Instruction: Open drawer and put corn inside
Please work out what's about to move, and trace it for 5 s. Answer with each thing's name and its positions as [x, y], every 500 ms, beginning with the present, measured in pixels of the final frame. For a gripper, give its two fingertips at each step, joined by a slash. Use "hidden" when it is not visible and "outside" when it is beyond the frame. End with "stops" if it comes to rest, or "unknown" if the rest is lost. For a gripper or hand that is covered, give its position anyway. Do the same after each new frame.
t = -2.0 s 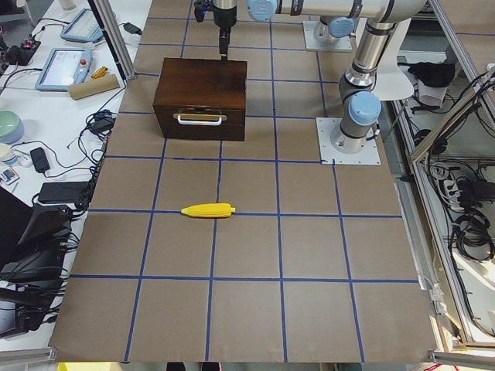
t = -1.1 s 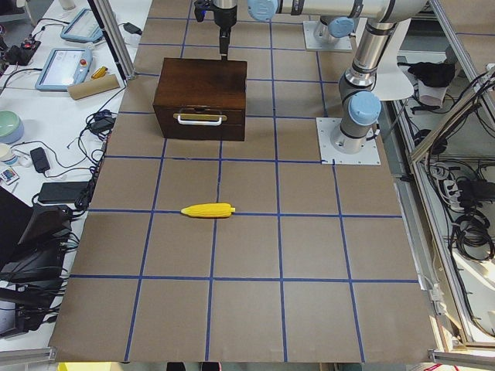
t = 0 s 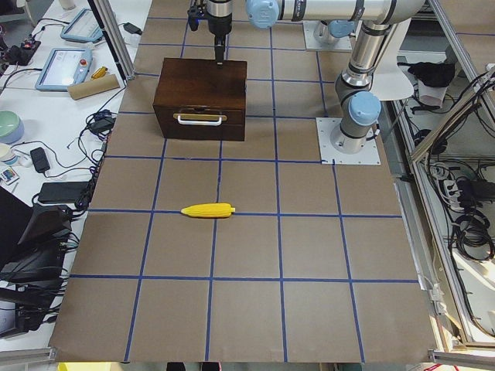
robot's left gripper: [220, 70]/[221, 53] [214, 97]/[215, 79] [207, 134]/[209, 115] [201, 161]/[204, 141] [198, 151]/[200, 130] [199, 138]/[200, 117] [199, 139]/[200, 118] [201, 142]/[202, 121] [201, 144]/[202, 123] [201, 147]/[202, 126] [201, 154]/[200, 133]

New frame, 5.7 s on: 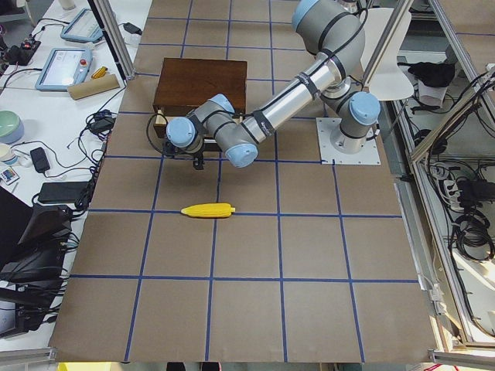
robot's left gripper: [202, 163]/[201, 141] [204, 169]/[202, 147] [205, 174]/[203, 152] [206, 176]/[203, 154] [203, 175]/[201, 152] [199, 186]/[199, 163] [201, 208]/[202, 186] [210, 218]/[211, 197] [212, 223]/[214, 202] [212, 223]/[214, 203] [212, 222]/[213, 206]

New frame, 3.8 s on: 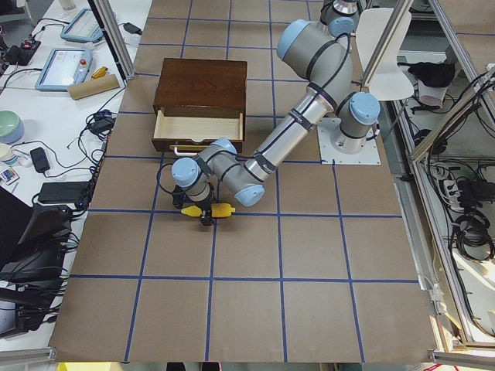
yellow corn cob: [208, 210] [208, 210] [208, 210] [207, 209] [207, 209] [206, 202] [199, 174] [193, 147] [194, 139] [198, 137] [202, 134]
robot's left gripper: [212, 222]/[213, 201] [212, 223]/[214, 203] [212, 223]/[214, 204] [212, 217]/[213, 211] [213, 215]/[213, 214] [212, 214]/[212, 213] [202, 196]/[203, 195] [197, 159]/[198, 158] [194, 127]/[194, 126] [196, 124]/[197, 122] [195, 131]/[197, 114]

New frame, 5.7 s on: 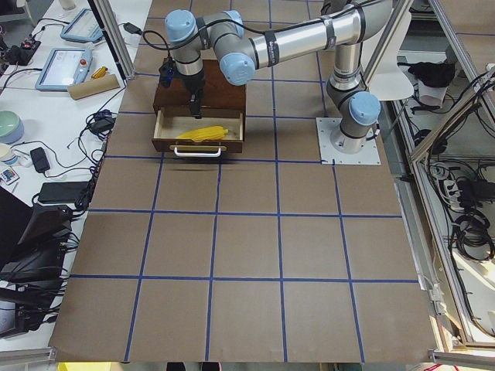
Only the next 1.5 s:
robot's left gripper: [199, 117]/[202, 99] [212, 85]/[213, 68] [223, 61]/[226, 46] [230, 60]/[233, 45]

